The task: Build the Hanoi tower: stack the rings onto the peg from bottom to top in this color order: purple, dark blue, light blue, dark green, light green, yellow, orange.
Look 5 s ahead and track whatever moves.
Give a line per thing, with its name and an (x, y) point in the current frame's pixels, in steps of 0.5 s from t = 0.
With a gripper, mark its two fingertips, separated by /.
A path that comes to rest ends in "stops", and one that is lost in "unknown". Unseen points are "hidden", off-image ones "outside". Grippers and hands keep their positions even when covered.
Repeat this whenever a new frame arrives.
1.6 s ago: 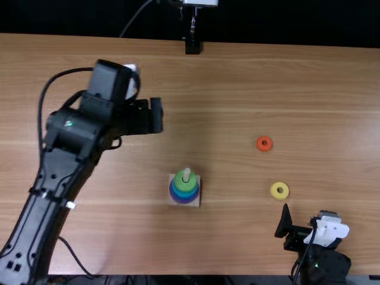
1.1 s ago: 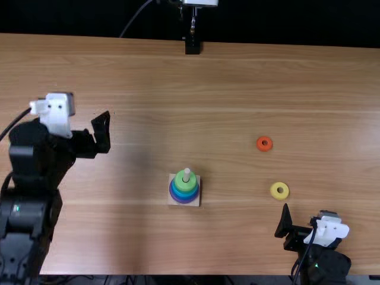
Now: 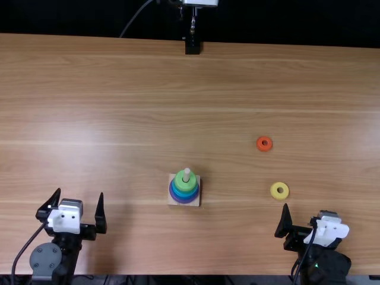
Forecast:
robot's left gripper: (62, 189)/(102, 193) (59, 195)/(100, 199) (60, 199)/(100, 202) stops
robot's right gripper: (285, 205)/(323, 210) (285, 205)/(323, 210) (285, 205)/(323, 210) (285, 205)/(323, 210) (285, 205)/(323, 210) (292, 195)/(331, 201) (312, 172)/(356, 182) (300, 169)/(343, 174) (277, 177)/(315, 185) (260, 181)/(294, 189) (256, 177)/(289, 185)

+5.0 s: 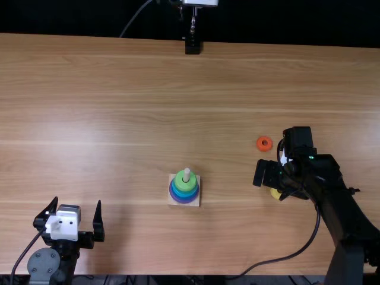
yellow ring: (280, 191) (279, 191) (279, 191) (279, 191) (283, 193) (284, 194) (285, 194) (284, 195) (277, 194) (273, 194) hidden
robot's right gripper: (256, 177)/(289, 185) (261, 176)/(293, 185) (263, 181)/(295, 191) (264, 184)/(294, 193) (277, 183)/(294, 188) (274, 183)/(297, 190) (272, 185)/(298, 194) (276, 189)/(294, 194) (276, 186)/(294, 190) (248, 189)/(269, 186) (220, 177)/(240, 170)

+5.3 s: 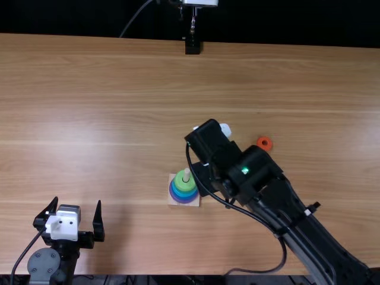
robot's right gripper: (197, 175)/(217, 166) (180, 168)/(199, 158) (177, 170)/(196, 161) (175, 170)/(195, 159) (170, 173)/(196, 159) (165, 158)/(201, 146) (218, 126)/(256, 129) (244, 131)/(280, 133) (240, 137)/(273, 138) (244, 143)/(277, 143) (243, 137)/(275, 138)

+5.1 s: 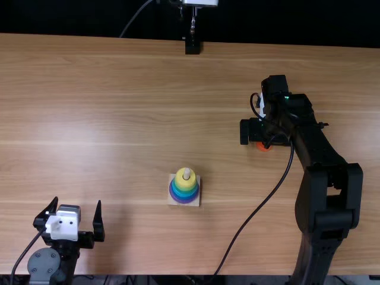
robot's right gripper: (243, 138)/(275, 138) (248, 142)/(270, 142) (252, 141)/(267, 141) (253, 138)/(268, 138) (235, 148)/(252, 144) (205, 161)/(221, 153) (189, 164)/(205, 154) (188, 165)/(205, 155) (181, 170)/(197, 159) stops

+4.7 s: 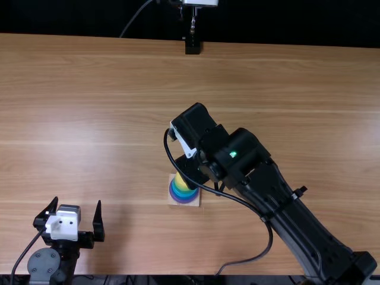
robot's right gripper: (181, 171)/(197, 160) (177, 174)/(192, 163) (174, 179)/(193, 164) (160, 168)/(188, 148) (219, 105)/(258, 96) (319, 111)/(367, 120) (307, 174)/(351, 182) (296, 187)/(337, 193) (284, 192)/(323, 195) (281, 197)/(319, 200) (280, 197)/(319, 200)

